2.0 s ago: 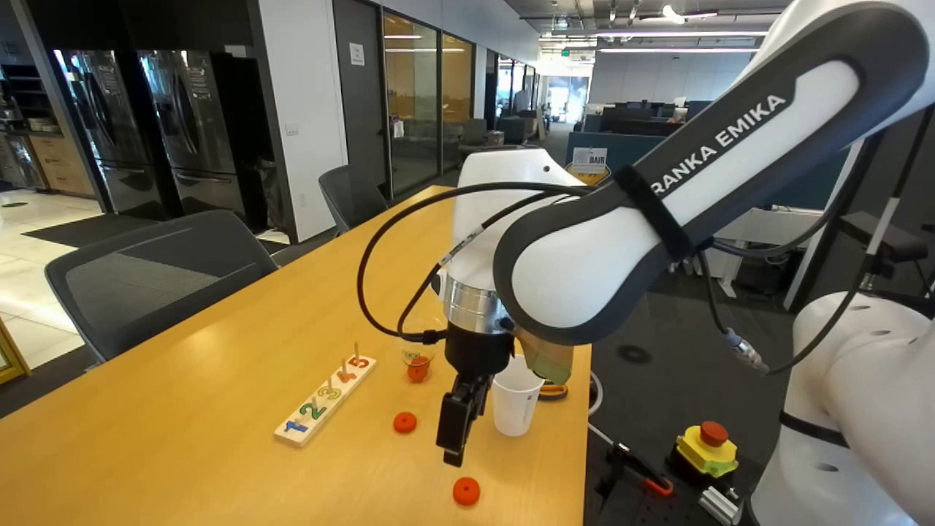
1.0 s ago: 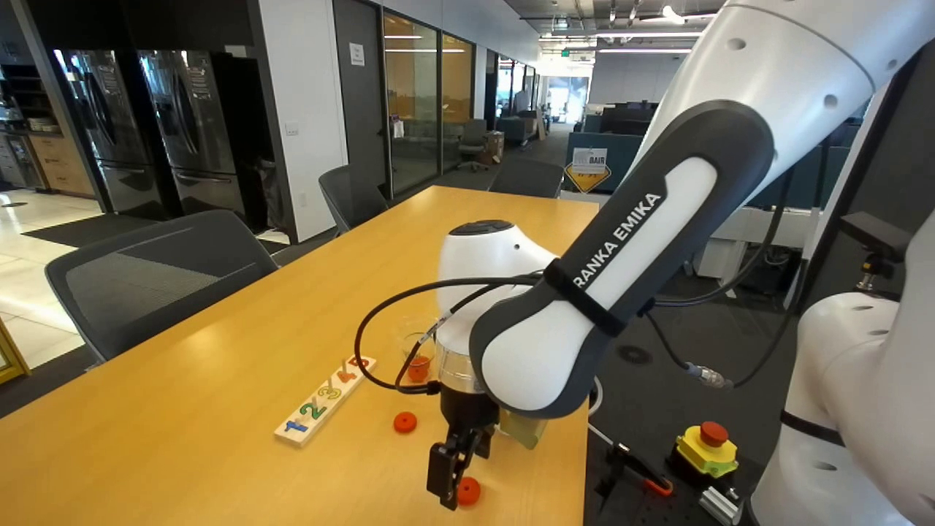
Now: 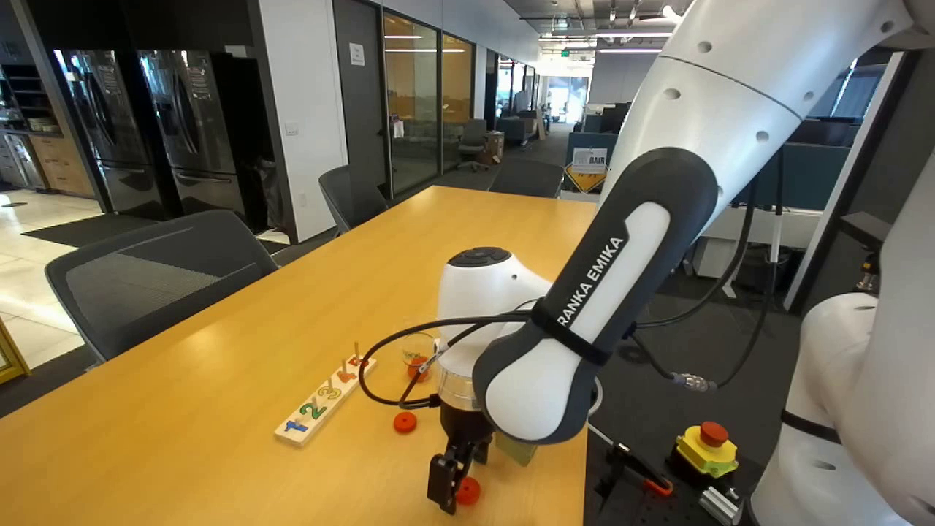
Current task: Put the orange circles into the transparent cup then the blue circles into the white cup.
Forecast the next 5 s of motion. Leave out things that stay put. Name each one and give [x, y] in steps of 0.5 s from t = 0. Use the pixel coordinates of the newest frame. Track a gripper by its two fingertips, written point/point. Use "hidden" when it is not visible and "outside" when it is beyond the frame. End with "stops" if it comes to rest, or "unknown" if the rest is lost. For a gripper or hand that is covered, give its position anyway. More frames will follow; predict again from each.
orange ring: [466, 491] [466, 491] [466, 491] [466, 491] [466, 491] [466, 491] [466, 491] [462, 480] [429, 419] [394, 355] [389, 325]
gripper: [478, 462]/[449, 508] [475, 450]/[450, 499] [474, 458]/[451, 510] [472, 465]/[449, 518] [471, 465]/[449, 518] [469, 467]/[449, 515] [460, 476]/[450, 498] [456, 468]/[446, 489] [416, 413]/[405, 432] [389, 345]/[377, 359] [381, 308]/[370, 319]

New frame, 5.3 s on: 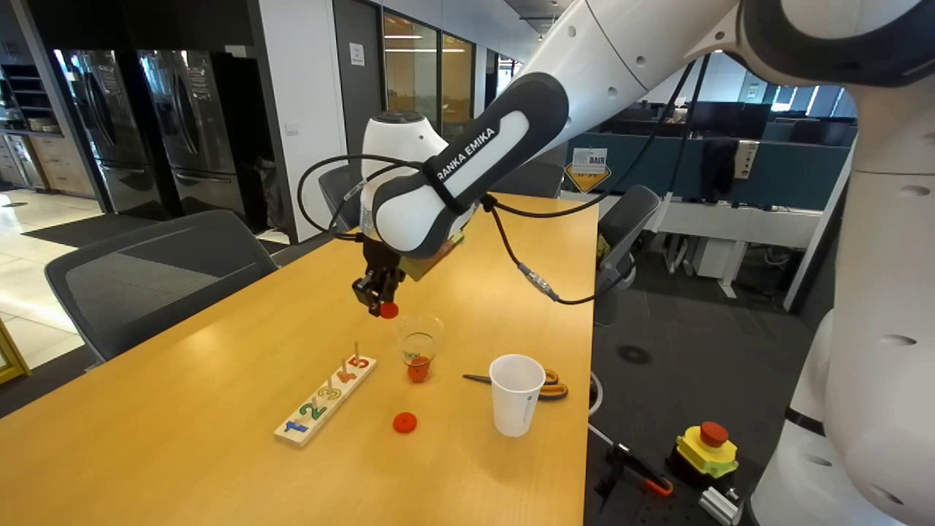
orange ring: [387, 310] [398, 311] [405, 314] [410, 332] [416, 350] [419, 362] [419, 362] [419, 362] hidden hidden hidden
gripper: [387, 302]/[375, 313] [397, 304]/[386, 314] [405, 307]/[394, 318] [410, 305]/[392, 323] [410, 299]/[384, 326] [389, 321]/[369, 357] [393, 378]/[363, 423] [398, 391]/[351, 426] [421, 383]/[372, 405] [426, 403]/[376, 421] [425, 401]/[376, 418]

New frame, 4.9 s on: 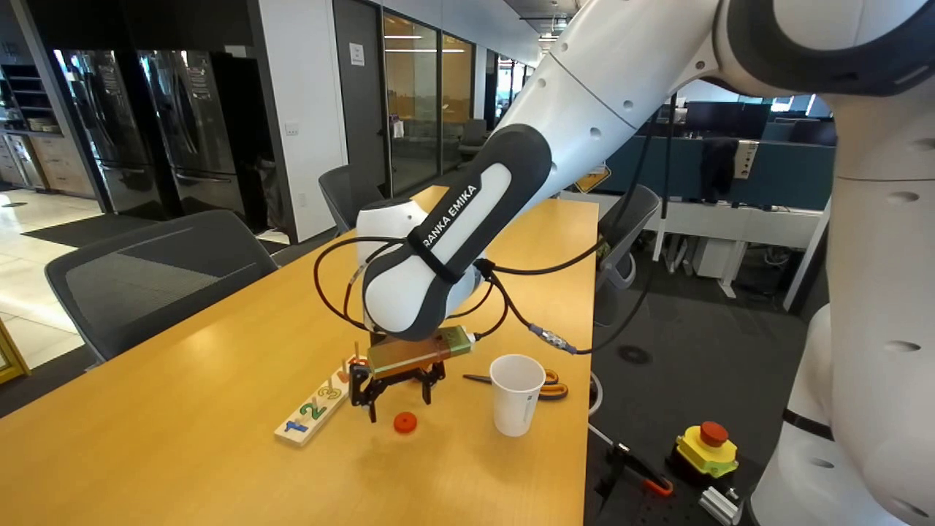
orange ring: [405, 422] [405, 422] [405, 422] [405, 422] [405, 422] [394, 418] [367, 369] [378, 335] [393, 313] [408, 309] [412, 315]
gripper: [425, 400]/[376, 418] [425, 404]/[377, 422] [427, 406]/[379, 425] [426, 407]/[381, 426] [413, 414]/[393, 424] [403, 411]/[383, 422] [373, 362]/[352, 372] [389, 321]/[371, 331] [396, 305]/[378, 315] [418, 301]/[402, 310] [419, 310]/[403, 319]

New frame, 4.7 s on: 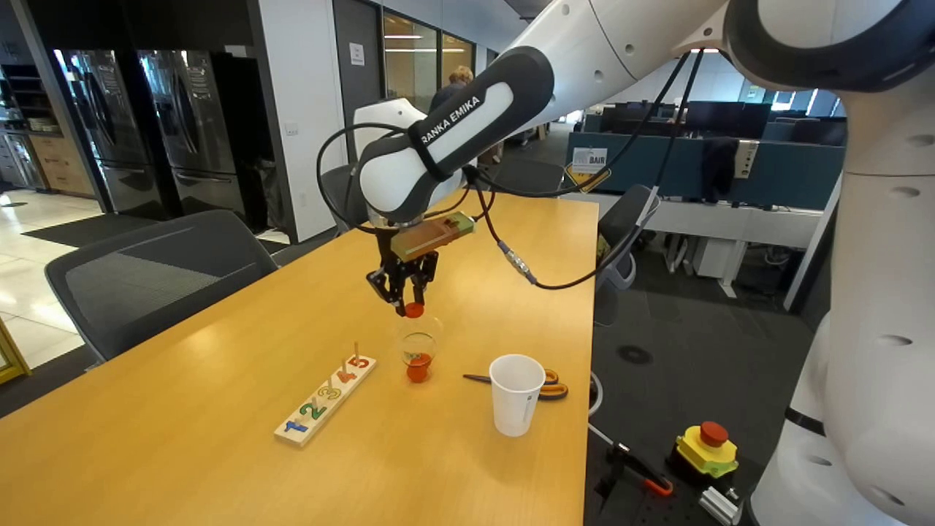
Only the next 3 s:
orange ring: [413, 310] [413, 320] [423, 353] [415, 358] stops
gripper: [419, 304]/[403, 313] [419, 312]/[403, 321] [428, 307]/[397, 325] [430, 301]/[396, 323] [458, 261]/[431, 282] [518, 254]/[496, 275] [571, 256]/[553, 278]

